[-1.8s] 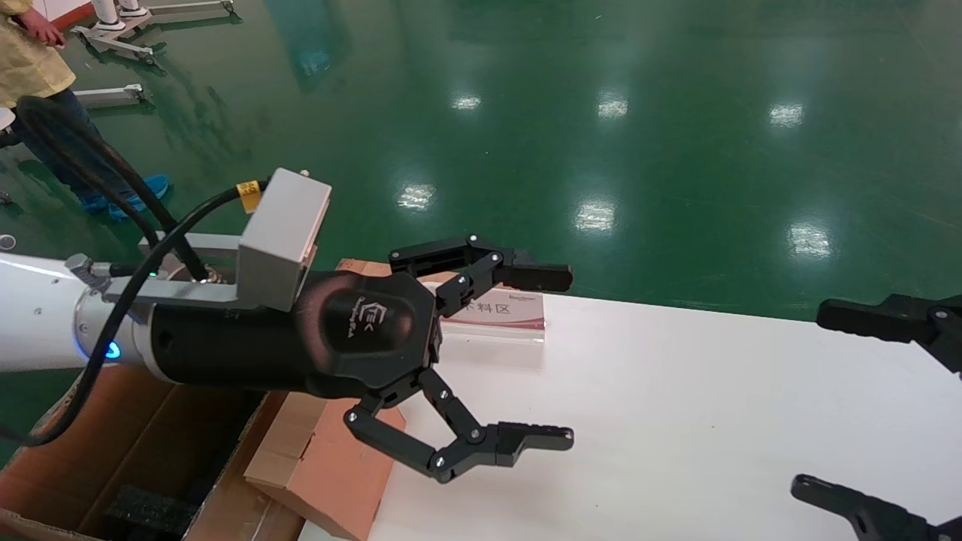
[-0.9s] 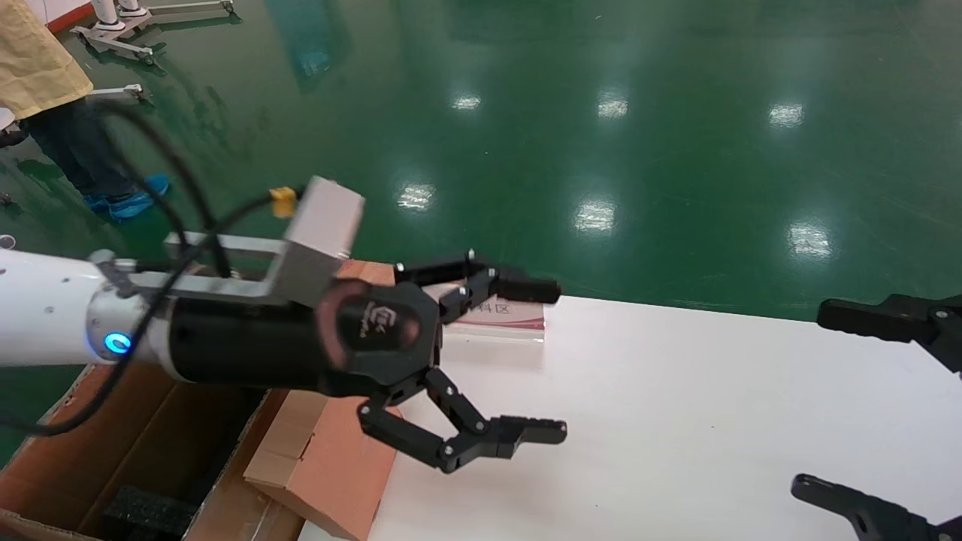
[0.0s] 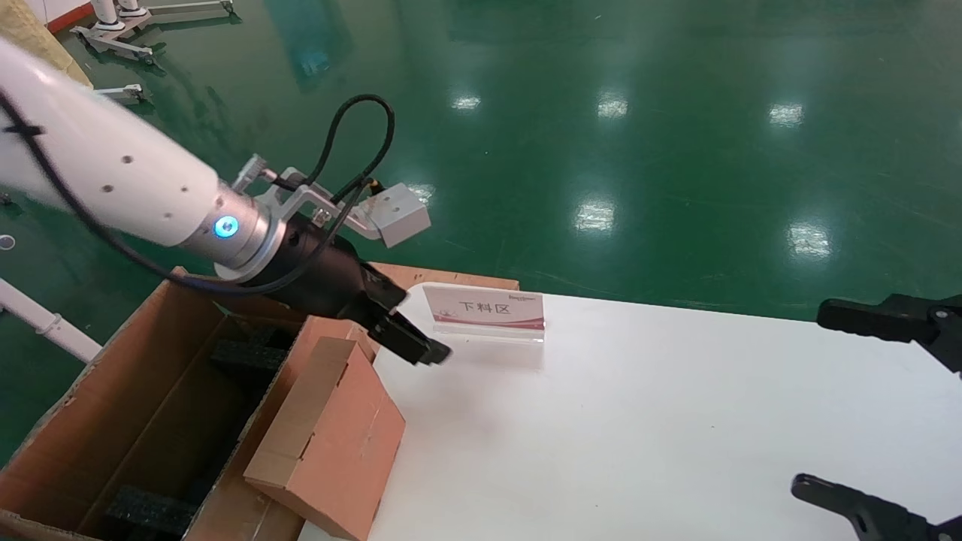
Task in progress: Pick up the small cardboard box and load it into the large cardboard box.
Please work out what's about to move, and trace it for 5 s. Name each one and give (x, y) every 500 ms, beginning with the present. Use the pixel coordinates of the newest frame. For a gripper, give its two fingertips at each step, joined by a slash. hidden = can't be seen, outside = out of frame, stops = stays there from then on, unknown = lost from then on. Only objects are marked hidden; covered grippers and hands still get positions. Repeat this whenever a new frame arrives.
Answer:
small cardboard box: (326, 437) (326, 437) (326, 437) (326, 437) (326, 437) (326, 437) (326, 437) (325, 436) (324, 435) (318, 346) (310, 199)
robot's left gripper: (448, 359)/(422, 309) (398, 346)/(362, 303) (366, 384)/(326, 343) (349, 423)/(310, 381) (338, 453)/(300, 410) (335, 465)/(297, 420) (335, 464)/(297, 420) (333, 461)/(302, 425) (327, 454)/(311, 436) (344, 393)/(334, 383) (313, 235)/(301, 225)
robot's right gripper: (802, 493)/(819, 311) (802, 493)/(819, 311) (802, 493)/(819, 311) (802, 493)/(819, 311) (802, 493)/(819, 311) (802, 492)/(819, 311) (801, 490)/(818, 312) (787, 467)/(803, 323) (771, 425)/(781, 349) (768, 394)/(771, 374) (768, 388)/(769, 379)

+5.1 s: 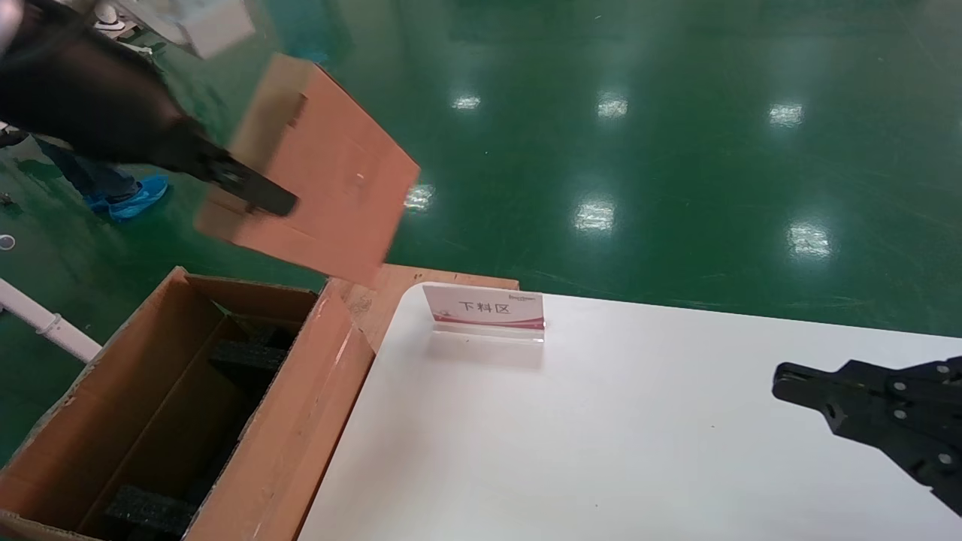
small cardboard box: (308, 170) (190, 217) (101, 332) (103, 365) (120, 385) (123, 391) (123, 393) (123, 403) (120, 413) (120, 418) (134, 418)
robot's left gripper: (289, 215)/(277, 206) (185, 243)/(173, 233) (87, 354)/(76, 345) (97, 385)/(86, 377) (120, 401)/(110, 393) (117, 405)/(107, 398) (115, 400)/(105, 393) (115, 412)/(105, 406) (109, 432)/(98, 426) (106, 436)/(96, 430) (112, 439)/(88, 426)
robot's right gripper: (768, 388)/(769, 379) (768, 388)/(769, 379) (768, 388)/(769, 379) (768, 392)/(770, 375) (771, 422)/(780, 350) (787, 468)/(803, 323) (801, 490)/(817, 312) stops

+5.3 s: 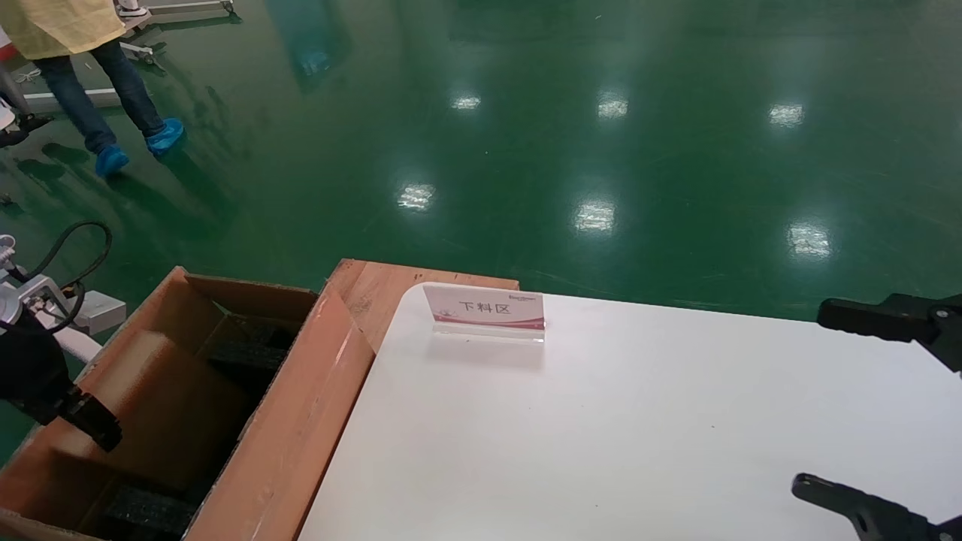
small cardboard box: (153, 416) (215, 434) stops
robot's left gripper: (117, 441)/(81, 421) (139, 422)/(95, 393) (247, 330)/(218, 292) (334, 311)/(313, 264) (445, 355)/(434, 296) (538, 403)/(533, 324) (586, 435)/(587, 326) (562, 441)/(566, 303) stops

